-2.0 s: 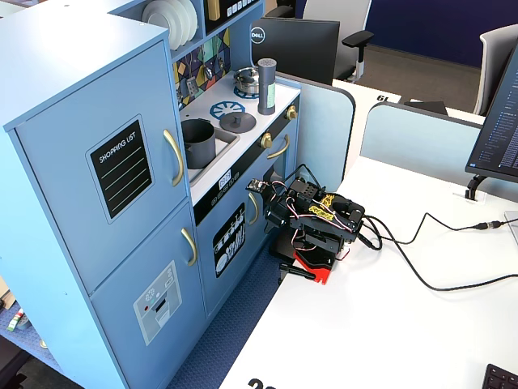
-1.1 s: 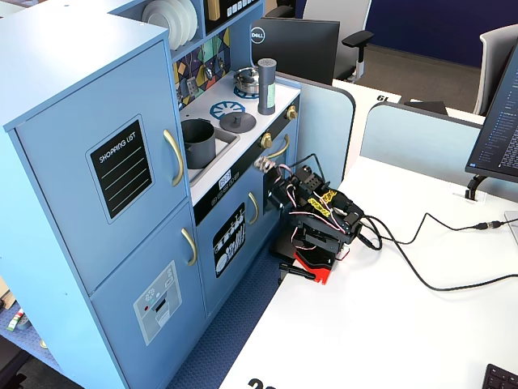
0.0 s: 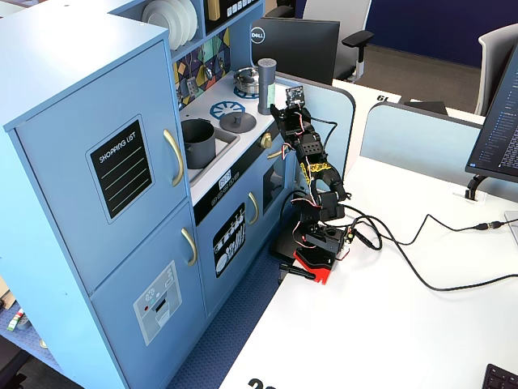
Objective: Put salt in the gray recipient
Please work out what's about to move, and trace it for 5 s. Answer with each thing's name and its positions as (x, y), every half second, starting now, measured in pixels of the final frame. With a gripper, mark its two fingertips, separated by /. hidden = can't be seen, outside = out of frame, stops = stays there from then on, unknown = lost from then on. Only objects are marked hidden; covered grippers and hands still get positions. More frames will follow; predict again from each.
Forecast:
gray cylindrical salt shaker: (266, 87) (266, 87) (266, 87) (266, 87) (266, 87) (266, 87) (262, 84) (250, 77) (239, 70) (224, 75) (209, 84)
black robot gripper: (271, 105)/(283, 109) (260, 96)/(282, 98) (256, 92)/(279, 94) (252, 89)/(275, 89) (247, 85)/(271, 84) (246, 83)/(270, 83) (243, 80)/(265, 80) (234, 70)/(254, 74) (224, 61)/(243, 68) (212, 72)/(226, 70) (198, 89)/(208, 74)

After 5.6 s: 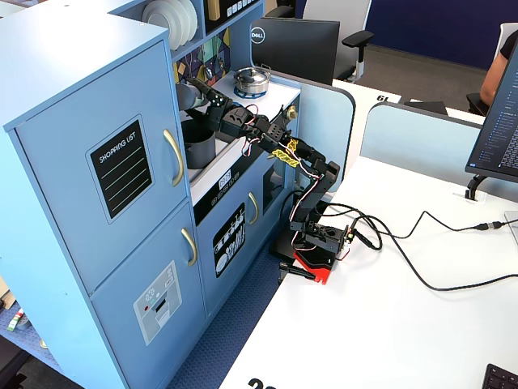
gray cylindrical salt shaker: (190, 95) (184, 107) (183, 109) (183, 107) (183, 106) (184, 105) (185, 113) (185, 97) (182, 107) (199, 94) (231, 78)
black robot gripper: (181, 109)/(185, 78) (175, 119)/(180, 91) (174, 121)/(181, 94) (174, 118)/(181, 92) (175, 117)/(182, 91) (176, 116)/(184, 90) (176, 123)/(183, 97) (176, 108)/(186, 82) (174, 121)/(178, 92) (190, 90)/(198, 91) (220, 66)/(235, 80)

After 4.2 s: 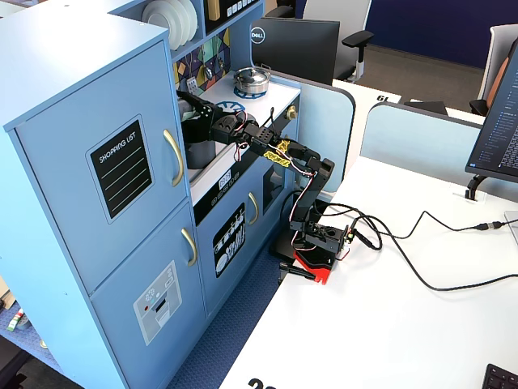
gray cylindrical salt shaker: (182, 106) (210, 86) (245, 73) (264, 76) (265, 85) stops
black robot gripper: (175, 122)/(176, 92) (200, 70)/(212, 90) (233, 64)/(250, 74) (250, 71)/(269, 74) (252, 82)/(270, 82) (251, 82)/(270, 82) (251, 83)/(270, 83) (248, 85)/(272, 85) (261, 101)/(280, 100) (262, 148)/(275, 148) (263, 194)/(271, 195)

